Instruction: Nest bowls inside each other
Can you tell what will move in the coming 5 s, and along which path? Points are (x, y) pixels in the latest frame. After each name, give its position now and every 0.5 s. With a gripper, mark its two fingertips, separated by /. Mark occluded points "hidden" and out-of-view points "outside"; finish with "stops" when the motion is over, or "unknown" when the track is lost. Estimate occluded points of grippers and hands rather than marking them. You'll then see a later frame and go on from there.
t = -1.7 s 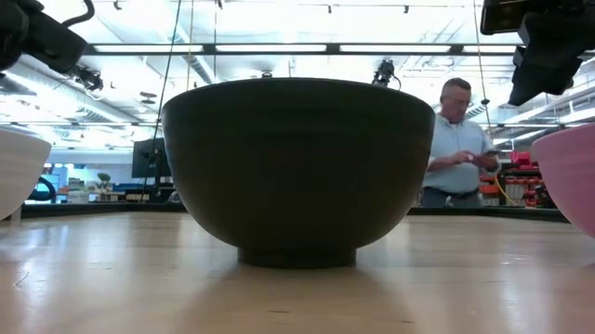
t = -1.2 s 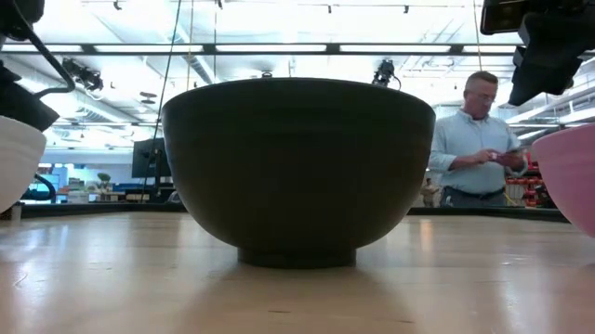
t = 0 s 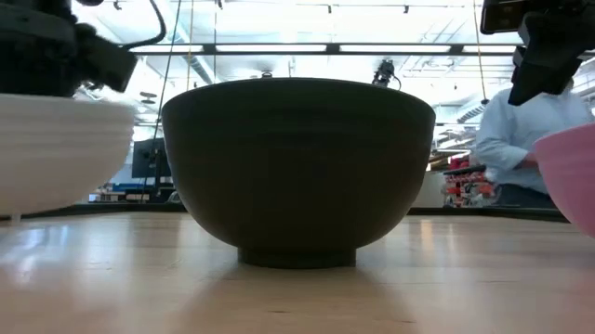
white bowl: (42, 156) (126, 124) (209, 92) (293, 60) hidden hidden hidden hidden hidden hidden hidden
robot's left gripper: (38, 160)/(38, 159) (169, 85)/(169, 85) (244, 61)/(244, 61) (278, 96)/(278, 96) (277, 143)/(277, 143) (273, 158)/(273, 157) (274, 154)/(280, 147) (273, 152)/(283, 140) (270, 125)/(280, 111) (264, 110)/(272, 100) (272, 95)/(272, 95)
robot's right gripper: (515, 101)/(513, 106) (504, 101)/(503, 105) (487, 90)/(486, 95) (461, 91)/(461, 95) (431, 80)/(432, 84) (429, 78)/(430, 81) (429, 77)/(430, 81) (429, 77)/(430, 80) (428, 76)/(429, 79) (428, 76)/(429, 79) (426, 91)/(427, 93)

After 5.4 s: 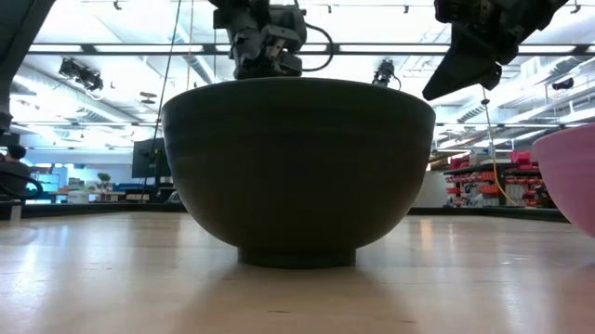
robot's left gripper: (270, 122)/(270, 122) (271, 141)/(272, 140) (278, 121)/(279, 119) (272, 105)/(272, 105) (251, 113)/(252, 112) (239, 105)/(239, 104) (190, 120)/(190, 119) (144, 130)/(144, 130) (139, 139)/(140, 138) (142, 138)/(142, 138) (147, 136)/(148, 136)
robot's right gripper: (424, 97)/(425, 99) (416, 89)/(417, 92) (369, 84)/(370, 86) (347, 129)/(347, 129) (367, 94)/(367, 95) (459, 107)/(459, 111) (523, 112)/(523, 119) outside outside outside outside

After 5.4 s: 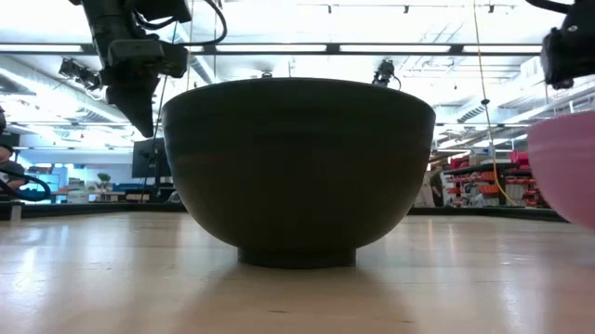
pink bowl: (582, 170) (506, 99) (426, 39) (332, 22) (298, 53) (302, 94) hidden hidden hidden hidden hidden
robot's left gripper: (149, 136)/(149, 136) (149, 136)/(149, 136) (159, 134)/(159, 133) (165, 132)/(165, 131) stops
robot's right gripper: outside (531, 139)/(531, 139) (414, 57)/(414, 57) (344, 44)/(344, 44) (314, 77)/(314, 78) (317, 112)/(317, 112) (325, 143)/(325, 143) (318, 125)/(320, 126) (316, 119)/(321, 123) (320, 97)/(325, 101) (318, 99)/(319, 100)

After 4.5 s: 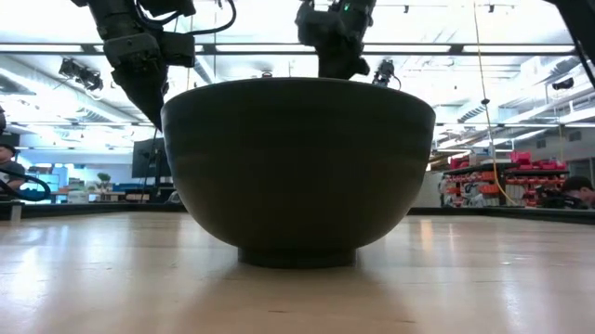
black bowl: (298, 167) (298, 167) (298, 167) (298, 167) (298, 167) (298, 167) (298, 167) (298, 167) (309, 154) (305, 159) (307, 164)
robot's right gripper: (320, 97)/(325, 101) (318, 99)/(319, 100) (319, 114)/(319, 114) (323, 118)/(323, 118) (329, 50)/(330, 52) (380, 4)/(381, 20) (391, 82)/(391, 97) (380, 91)/(381, 106) (379, 138)/(379, 148) (378, 137)/(378, 147) (382, 141)/(382, 150)

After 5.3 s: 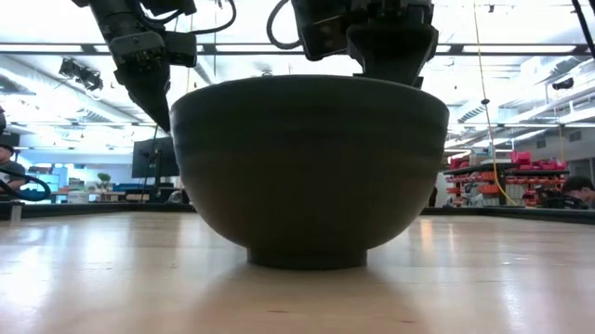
black bowl: (310, 166) (334, 153) (404, 132) (408, 89) (375, 36) (310, 29) (302, 51) (316, 64) (319, 81) (314, 103) (311, 120)
robot's right gripper: (381, 138)/(381, 147) (399, 175)/(398, 181) (397, 177)/(396, 178) (393, 157)/(393, 158) (358, 68)/(358, 68) (318, 26)/(318, 27) (332, 67)/(332, 67) (339, 67)/(339, 68) (343, 107)/(344, 107) (333, 111)/(336, 113) (328, 98)/(333, 103)

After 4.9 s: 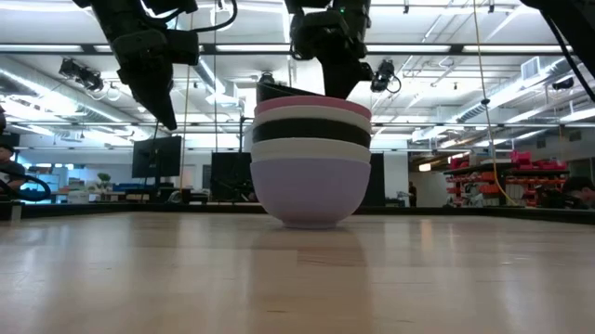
robot's left gripper: (173, 128)/(173, 128) (191, 126)/(191, 126) (225, 101)/(226, 100) (252, 38)/(251, 35) (282, 47)/(281, 45) (288, 92)/(287, 91) (292, 124)/(292, 123) (296, 115)/(297, 113) (293, 49)/(293, 48) outside outside
robot's right gripper: (332, 105)/(337, 110) (315, 70)/(319, 74) (306, 51)/(306, 51) (331, 21)/(331, 21) (380, 35)/(380, 35) (389, 69)/(389, 69) (387, 65)/(387, 65) (382, 58)/(382, 58) (395, 13)/(395, 13) outside outside

